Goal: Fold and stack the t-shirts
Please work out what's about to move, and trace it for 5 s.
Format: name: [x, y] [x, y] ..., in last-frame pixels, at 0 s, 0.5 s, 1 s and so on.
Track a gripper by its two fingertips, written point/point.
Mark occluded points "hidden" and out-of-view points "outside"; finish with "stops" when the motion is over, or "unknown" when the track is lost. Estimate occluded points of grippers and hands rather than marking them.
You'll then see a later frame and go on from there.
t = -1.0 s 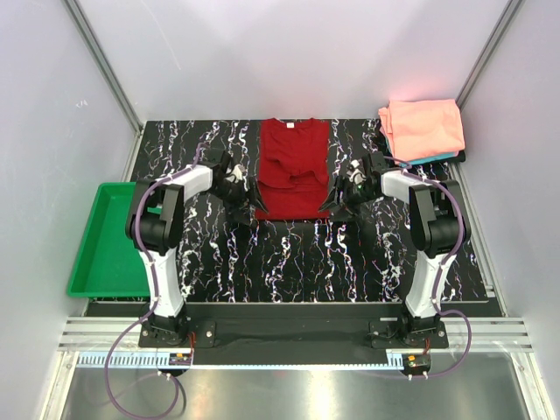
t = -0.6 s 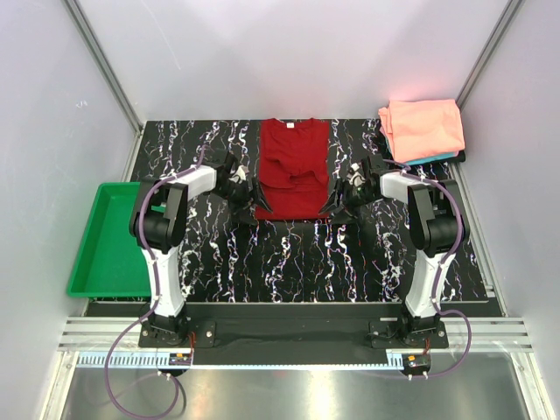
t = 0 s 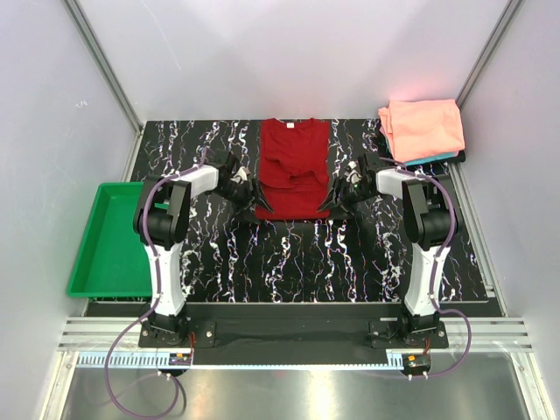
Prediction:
dark red t-shirt: [293, 170] [293, 170] [296, 168] [299, 174] [299, 174] [300, 164] stops
robot's left gripper: [260, 223]/[273, 213] [268, 219]/[268, 219] [265, 207]/[265, 207] [263, 212]/[263, 212] [269, 190]/[269, 190] [256, 147]/[275, 147] [260, 136]/[278, 137] [280, 169]/[293, 164] [281, 177]/[293, 172] [281, 178]/[294, 174] [268, 170]/[288, 174]
robot's right gripper: [319, 212]/[326, 218] [323, 217]/[323, 217] [329, 197]/[329, 197] [334, 209]/[334, 209] [332, 198]/[332, 198] [319, 141]/[335, 146] [328, 161]/[343, 167] [322, 162]/[334, 170] [319, 158]/[329, 166] [315, 167]/[319, 170] [324, 167]/[324, 167]

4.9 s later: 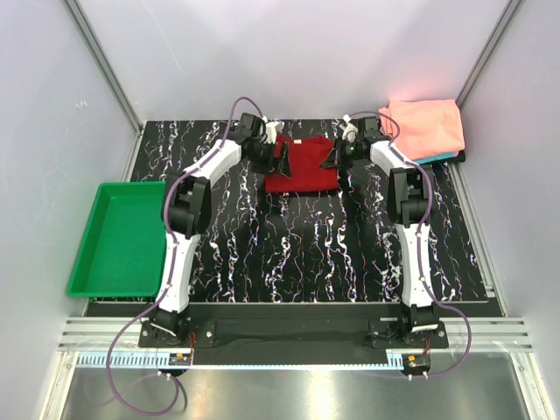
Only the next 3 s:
dark red t-shirt: [302, 165] [314, 158] [324, 149] [349, 134] [391, 115] [412, 116] [417, 124]
robot's left gripper: [273, 174]/[291, 176] [240, 164]/[264, 176] [247, 178]/[270, 188] [248, 185]/[270, 196] [247, 183]/[270, 195] [251, 185]/[273, 198] [246, 188]/[268, 203]
robot's right gripper: [322, 168]/[322, 168] [336, 153]/[336, 153] [345, 140]/[345, 140] [360, 122]/[360, 122] [397, 99]/[397, 99] [446, 98]/[446, 98] [442, 101]/[472, 93]

